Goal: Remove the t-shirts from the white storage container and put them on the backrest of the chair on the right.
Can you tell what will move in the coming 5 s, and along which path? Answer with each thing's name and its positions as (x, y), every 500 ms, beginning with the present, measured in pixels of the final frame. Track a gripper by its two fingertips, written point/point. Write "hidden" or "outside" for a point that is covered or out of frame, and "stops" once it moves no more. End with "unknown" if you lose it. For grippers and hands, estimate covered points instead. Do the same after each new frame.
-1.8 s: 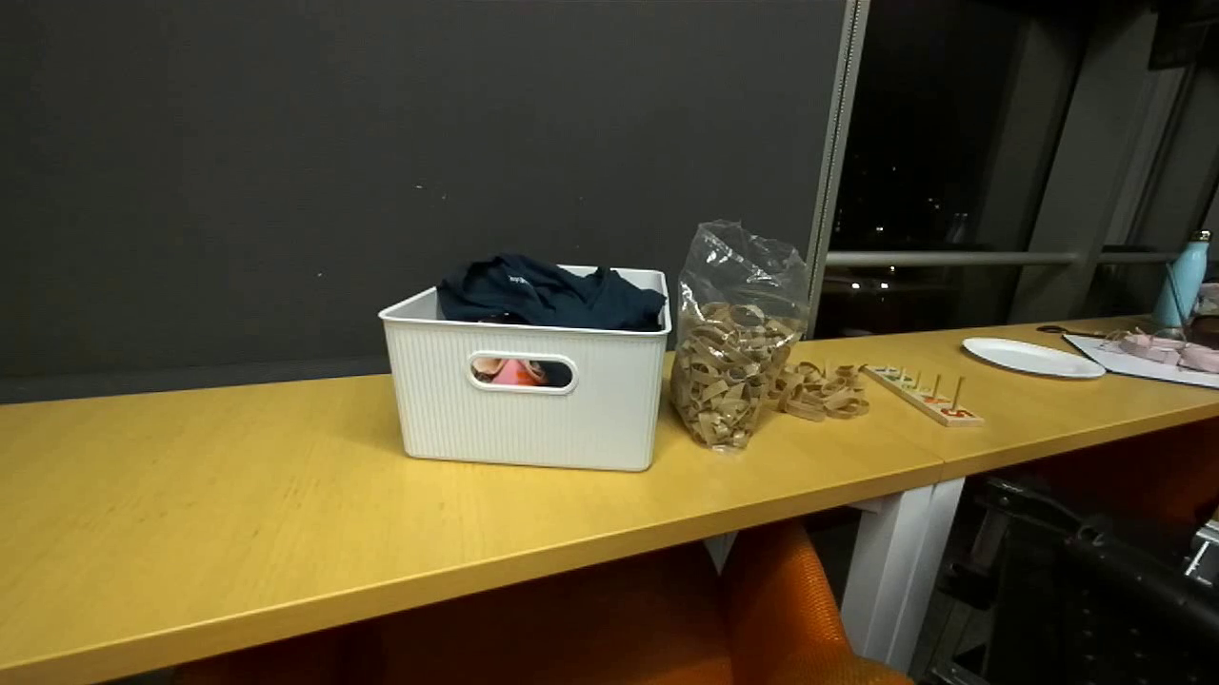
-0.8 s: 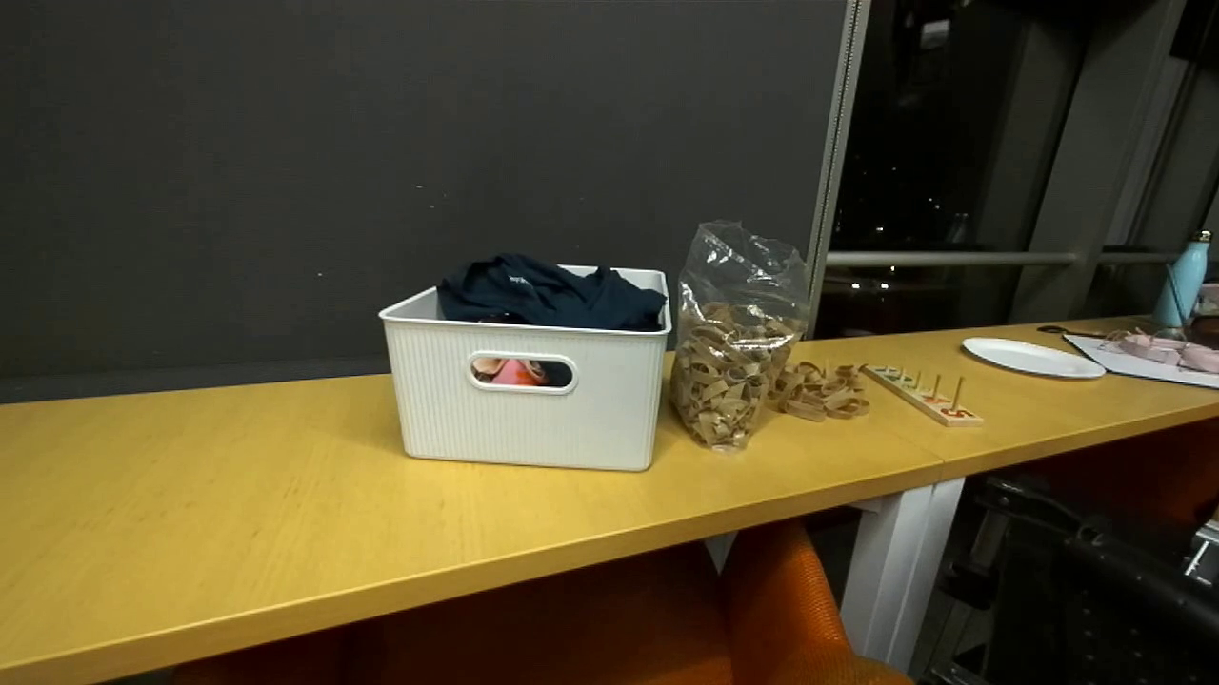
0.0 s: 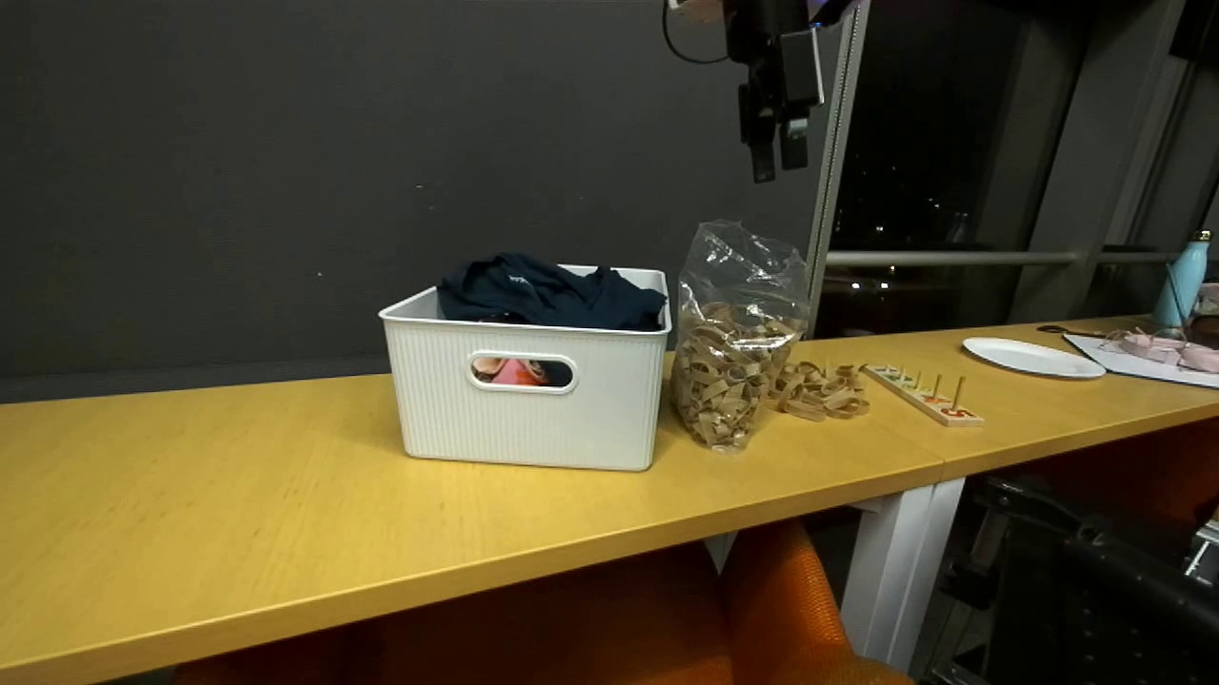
navy blue t-shirt: (551, 308) (551, 308) (551, 308) (550, 309) (546, 310) (544, 308) (544, 294) (521, 261) (499, 228) (511, 227) (594, 291)
gripper: (767, 181)/(796, 170) (741, 185)/(762, 180) (679, 218)/(689, 222) (627, 270)/(631, 280) (594, 301)/(594, 315) (581, 308)/(579, 315) (572, 266)/(571, 268) (537, 209)/(534, 210) (498, 140)/(496, 139) (560, 81)/(564, 75) (623, 162)/(633, 154)

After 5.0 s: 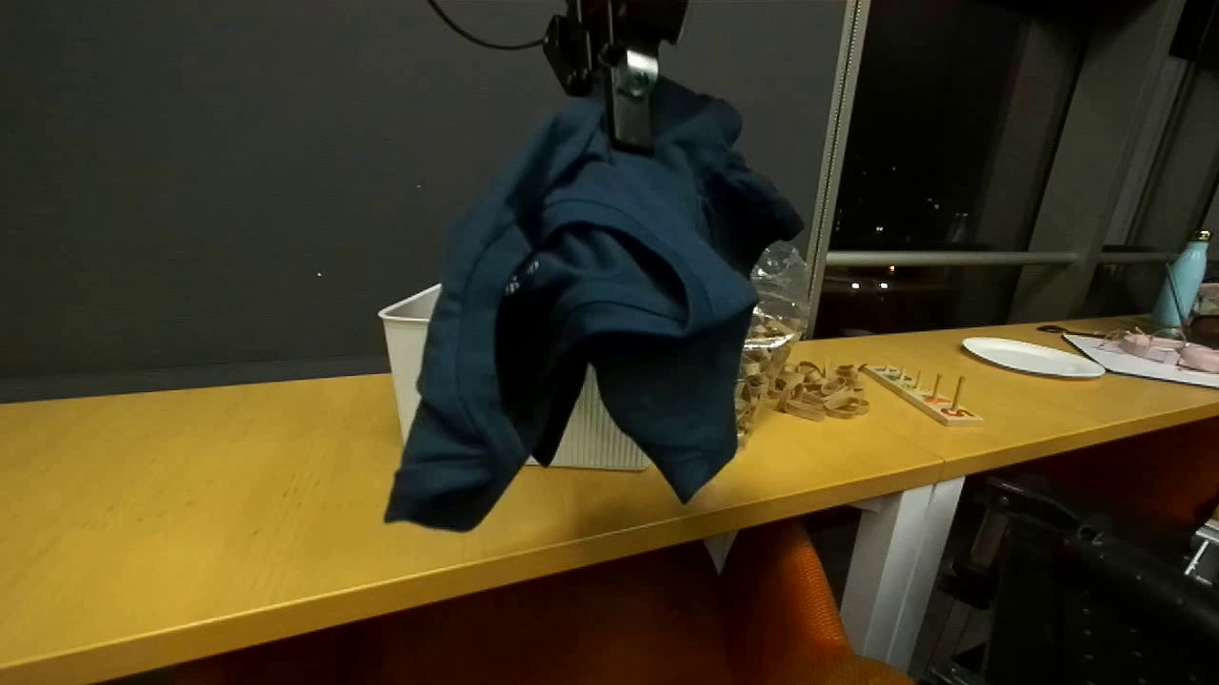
navy blue t-shirt: (594, 291) (523, 336) (379, 365) (311, 487) (390, 649) (404, 670) stops
gripper: (623, 162)/(633, 154) (572, 131)/(588, 118) (395, 70)/(413, 51) (231, 79)/(258, 38) (174, 55)/outside (397, 30)/outside (609, 57)/(639, 6) (664, 174)/(674, 156) (643, 262)/(646, 256) (594, 289)/(591, 291) (583, 323)/(579, 332)

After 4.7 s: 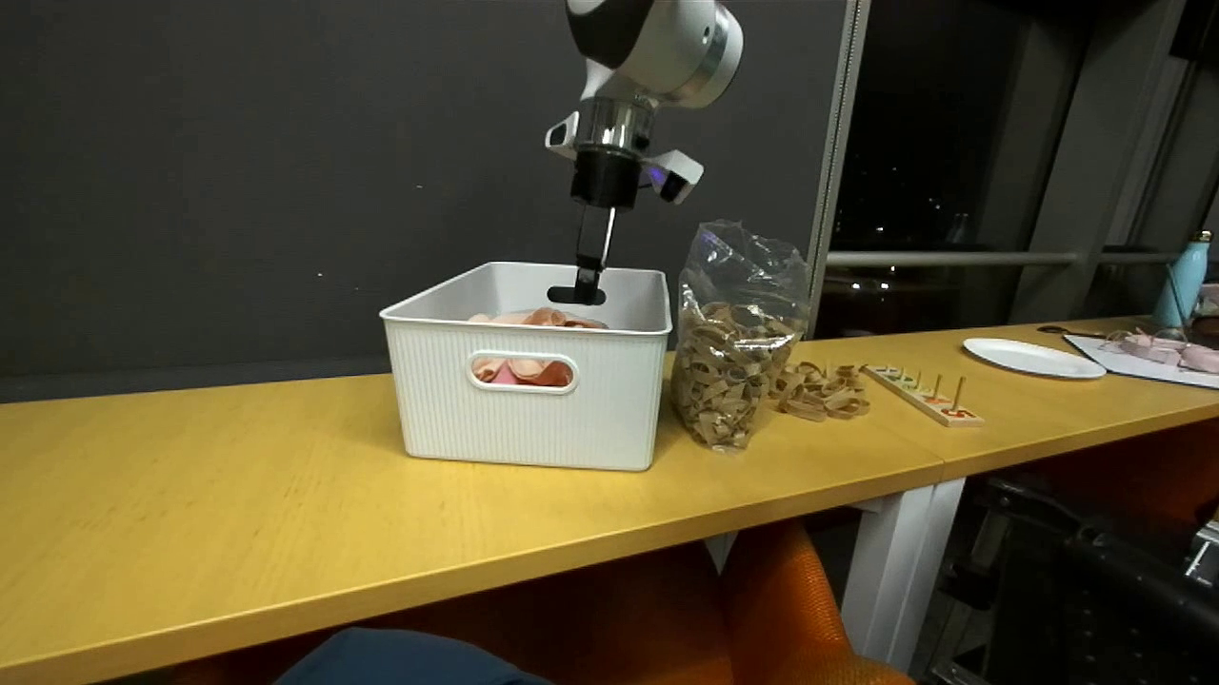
pale peach t-shirt: (533, 350) (533, 350) (533, 350) (531, 346) (524, 309) (517, 272) (505, 237) (465, 218) (440, 318) (277, 477) (311, 594)
gripper: (587, 302)/(583, 307) (579, 328)/(576, 339) (568, 343)/(565, 354) (564, 347)/(564, 349) (564, 329)/(563, 329) (555, 262)/(554, 262) (515, 157)/(513, 157) (479, 129)/(478, 128) (463, 249)/(462, 249) (361, 350)/(358, 351) (201, 330)/(169, 338)

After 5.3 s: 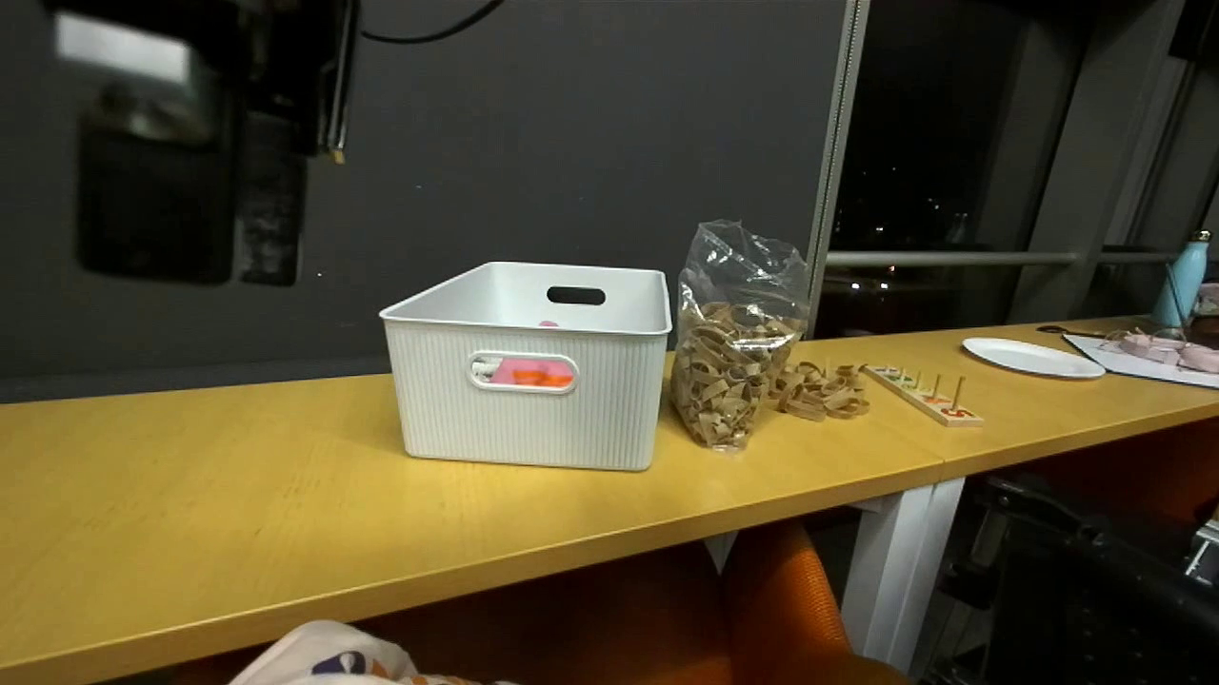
gripper: (252, 287)/(173, 290) (438, 143)/(405, 79) (619, 39)/outside (703, 54)/(702, 8) (700, 111)/(699, 77) (676, 162)/(672, 138) (636, 231)/(626, 217) (610, 281)/(598, 285) (578, 323)/(567, 336) (567, 342)/(556, 359) (561, 355)/(550, 373)

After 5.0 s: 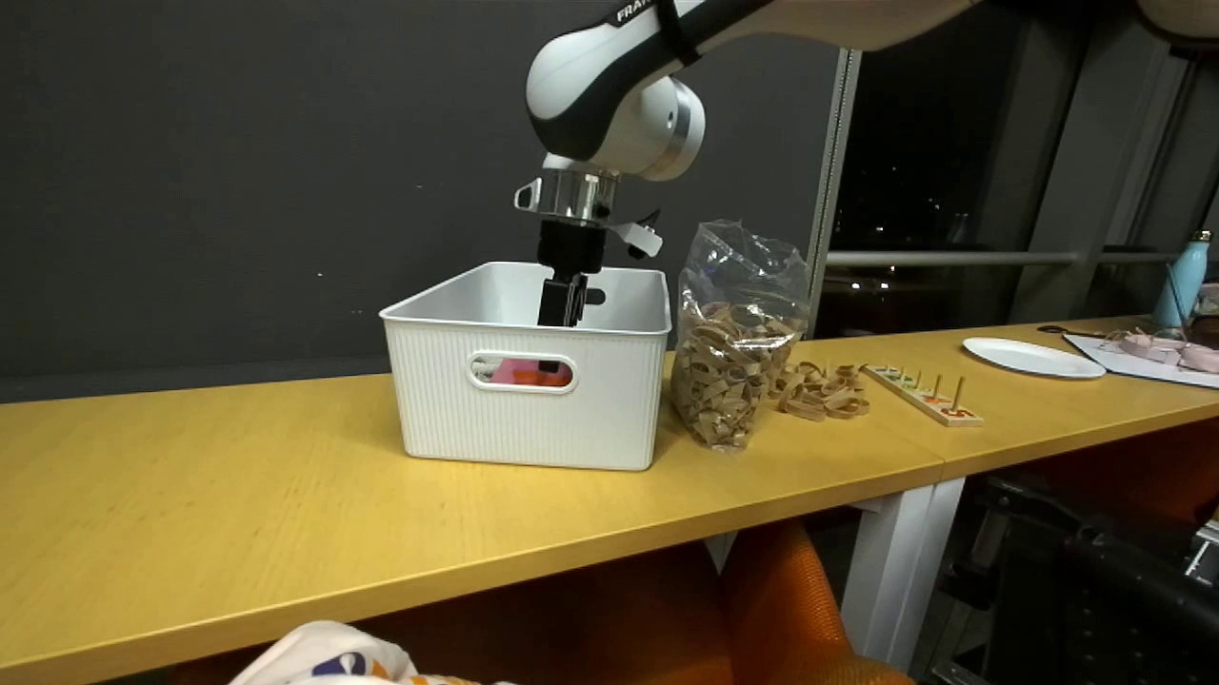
pink t-shirt with orange print: (531, 382) (531, 382) (531, 382) (535, 365) (540, 333) (542, 303) (519, 275) (496, 260) (502, 400) (499, 535) (507, 574)
gripper: (561, 355)/(550, 373) (557, 366)/(550, 377) (552, 359)/(551, 360) (547, 309)/(547, 310) (548, 244)/(548, 244) (547, 181)/(547, 181) (515, 162)/(515, 162) (501, 122)/(501, 121) (561, 199)/(561, 198) (553, 317)/(554, 317) (539, 369)/(540, 368)

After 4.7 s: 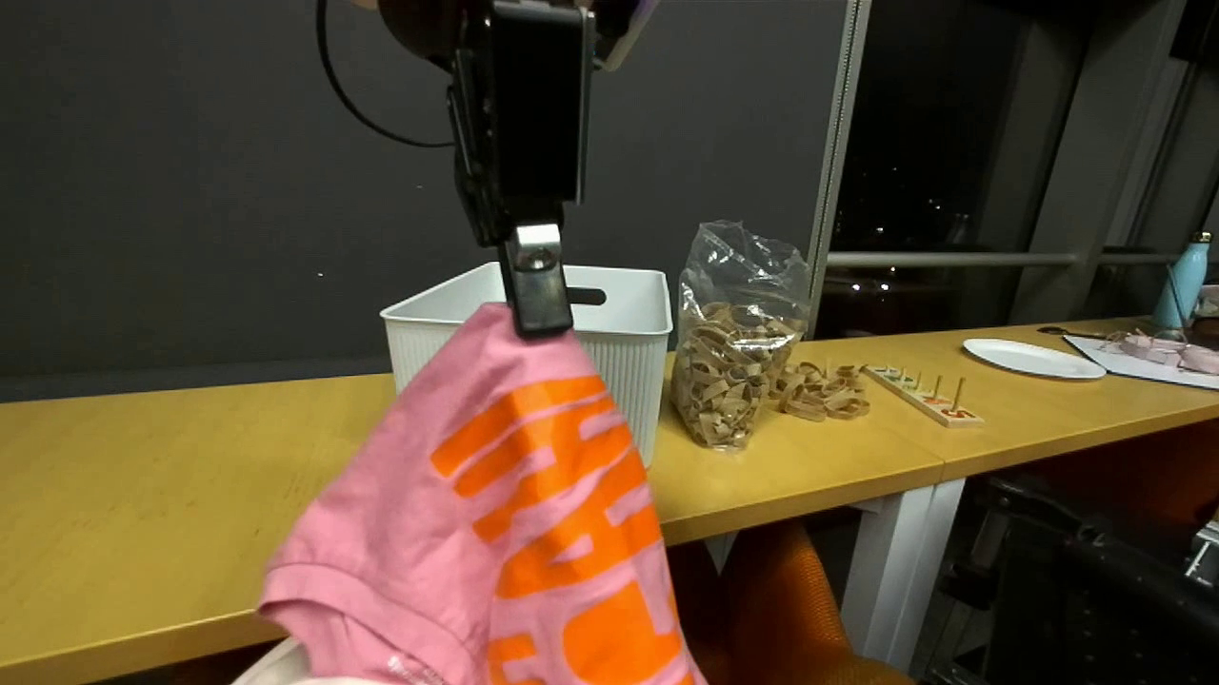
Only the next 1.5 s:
pink t-shirt with orange print: (499, 556) (511, 583) (526, 610) (539, 628)
gripper: (546, 341)/(547, 340) (582, 378)/(584, 377) (666, 494)/(682, 490) (598, 533)/(725, 487)

